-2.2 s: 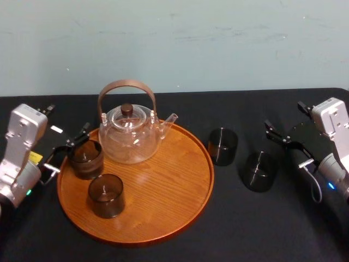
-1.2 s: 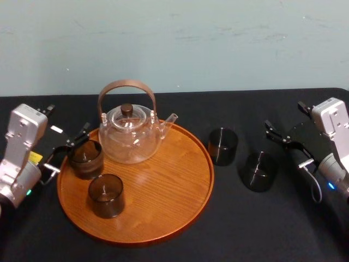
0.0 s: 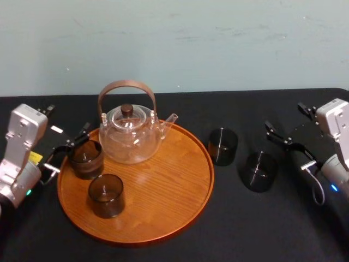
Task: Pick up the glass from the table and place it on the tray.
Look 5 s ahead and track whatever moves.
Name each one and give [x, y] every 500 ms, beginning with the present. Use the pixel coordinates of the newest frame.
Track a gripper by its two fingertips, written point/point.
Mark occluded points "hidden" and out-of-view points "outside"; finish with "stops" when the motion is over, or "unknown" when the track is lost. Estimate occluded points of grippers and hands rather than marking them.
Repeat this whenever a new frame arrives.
robot's right gripper: [269, 121]/[299, 105] [265, 134]/[297, 117] [252, 163]/[282, 144] [257, 172]/[287, 155] [256, 179]/[285, 162] [256, 177]/[285, 161] [251, 168]/[279, 152] [246, 167]/[272, 151] [244, 166]/[270, 151] stops

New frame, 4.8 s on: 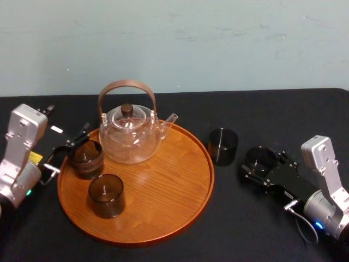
smoky glass cup: [259, 166] [255, 165] [242, 165] [217, 169] [193, 174] [176, 179] [164, 184] [162, 187] [156, 191] [153, 195] [155, 198]
robot's right gripper: [245, 165]/[269, 151] [246, 162]/[270, 147] [233, 166]/[257, 147] [201, 174]/[224, 151] [178, 181]/[199, 157] [160, 185]/[181, 160] [149, 191]/[169, 165] [148, 193]/[167, 168] [141, 198]/[161, 172] [139, 201]/[158, 175] [138, 203]/[158, 175]

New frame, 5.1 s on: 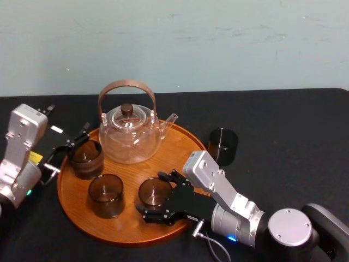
robot's right gripper: [138, 204]/[159, 175] [140, 199]/[161, 171] [152, 180]/[175, 151] [188, 165]/[215, 145] [248, 147]/[277, 135] [244, 145]/[273, 133] [227, 150]/[254, 136] [222, 150]/[248, 135] [219, 147]/[245, 133] [212, 145]/[237, 131] [210, 146]/[234, 132]

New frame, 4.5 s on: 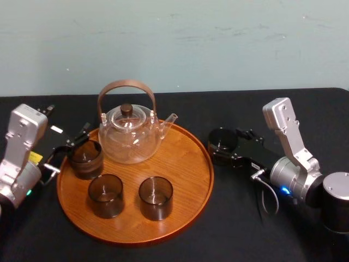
smoky glass cup: [222, 147] [222, 146] [222, 146] [222, 146] [222, 146] [222, 146] [223, 146] [223, 145] [220, 143] [211, 140] [191, 143]
robot's right gripper: [212, 145]/[237, 131] [210, 146]/[234, 132] [211, 147]/[236, 132] [211, 146]/[236, 131] [212, 146]/[236, 131] [212, 147]/[236, 133] [212, 146]/[235, 133] [213, 146]/[235, 133] [213, 144]/[235, 130] [203, 141]/[226, 125] [179, 147]/[200, 129]

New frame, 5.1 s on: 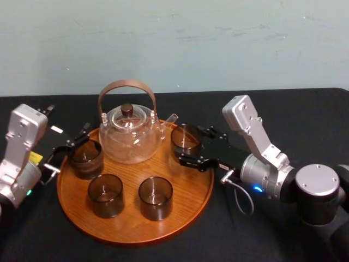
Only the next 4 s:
smoky glass cup: [186, 144] [184, 149] [182, 155] [181, 158] stops
robot's right gripper: [176, 148]/[197, 129] [171, 154]/[192, 135] [171, 160]/[191, 141] [171, 163]/[191, 144] [170, 163]/[193, 143] [175, 152]/[198, 131] [207, 135]/[234, 115] [255, 130]/[284, 116] [267, 130]/[297, 118]

